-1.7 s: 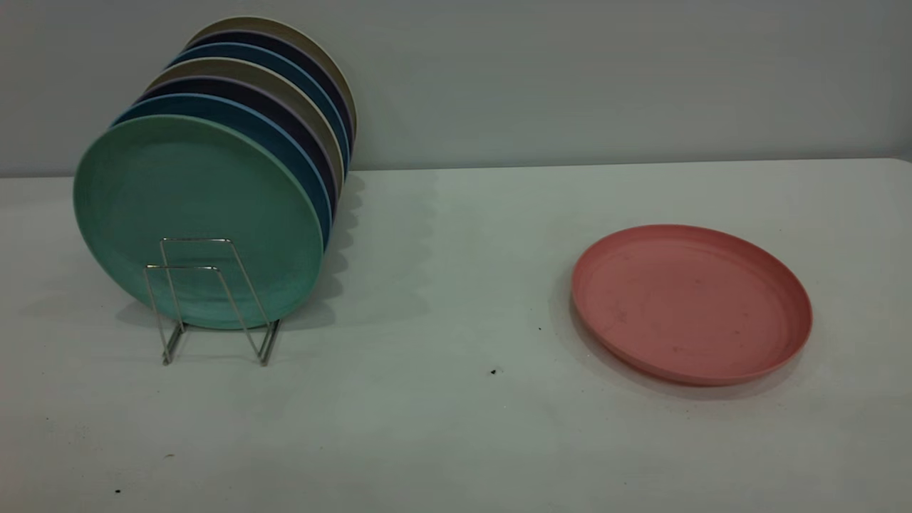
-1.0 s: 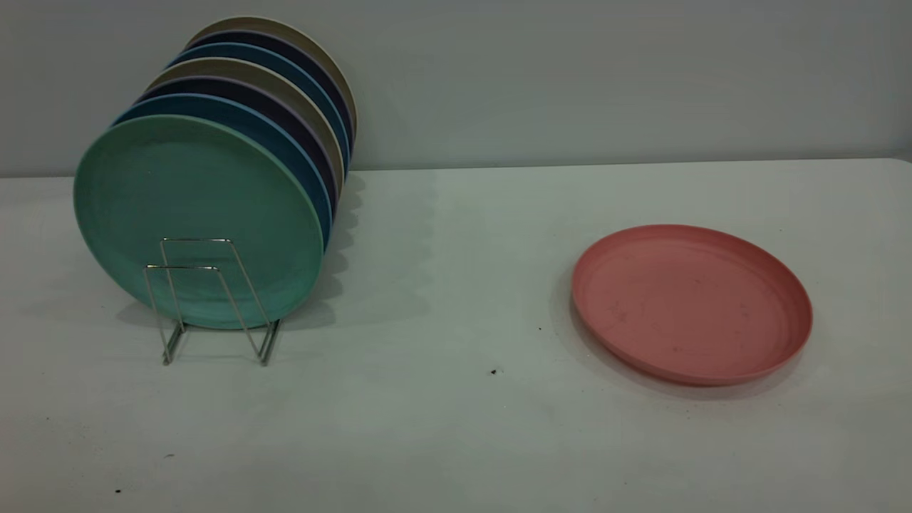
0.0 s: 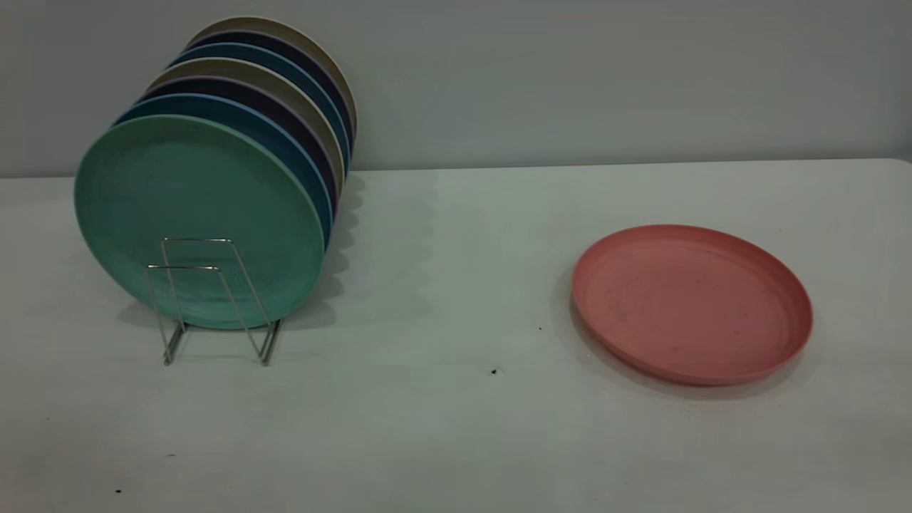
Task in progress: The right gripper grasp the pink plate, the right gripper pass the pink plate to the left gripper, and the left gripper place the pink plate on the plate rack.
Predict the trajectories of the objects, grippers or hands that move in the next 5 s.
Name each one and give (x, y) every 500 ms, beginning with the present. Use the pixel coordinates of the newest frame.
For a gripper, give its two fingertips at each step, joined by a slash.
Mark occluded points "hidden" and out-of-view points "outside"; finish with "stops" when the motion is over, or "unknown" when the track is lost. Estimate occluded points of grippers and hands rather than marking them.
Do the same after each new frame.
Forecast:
pink plate: (693, 304) (693, 304) (693, 304) (693, 304) (692, 303) (688, 302) (662, 289) (603, 239) (563, 222) (540, 211) (534, 199)
robot's left gripper: outside outside (166, 116)/(215, 109) (299, 183)/(348, 183) (303, 162)/(354, 159) (356, 175)/(405, 167) (362, 178)/(411, 169) (379, 155)/(427, 140) (418, 163)/(466, 148) (407, 145)/(453, 130) (448, 165)/(460, 160)
robot's right gripper: outside outside (850, 296)/outside (788, 264)/(840, 291) (781, 289)/(824, 317) (765, 311)/(801, 337) (768, 313)/(770, 314) (715, 264)/(716, 264) (650, 253)/(650, 254) (649, 235)/(650, 236) (647, 232)/(648, 233)

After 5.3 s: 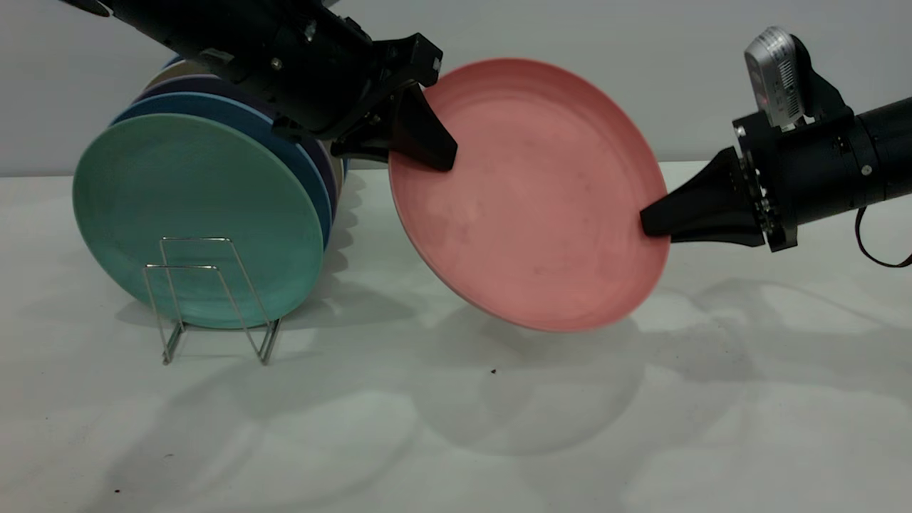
pink plate: (529, 195) (421, 127) (212, 87) (33, 77) (77, 84) (108, 115) (109, 139) (117, 148) (125, 157) (157, 197) (188, 246)
robot's left gripper: (444, 160)/(453, 157) (391, 78)/(398, 79) outside outside outside outside/(83, 0) (91, 35)/(89, 45) (95, 9)/(94, 20) (108, 47)/(106, 56) (107, 54)/(104, 78) (97, 5)/(107, 56)
robot's right gripper: (645, 223)/(647, 226) (711, 47)/(722, 93) outside/(801, 14) stops

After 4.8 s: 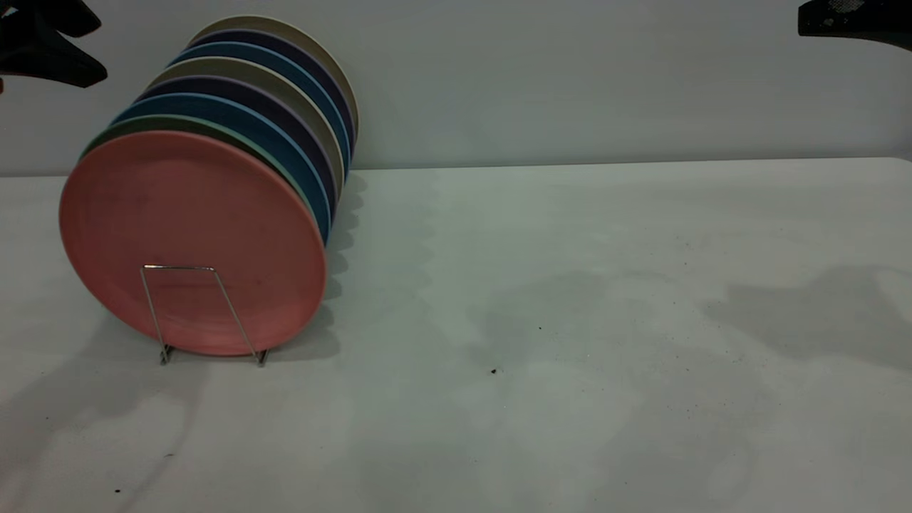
robot's left gripper: (97, 26)/(101, 75) outside outside outside outside outside outside outside outside outside outside
robot's right gripper: outside/(801, 18) outside outside outside outside outside outside outside outside stops

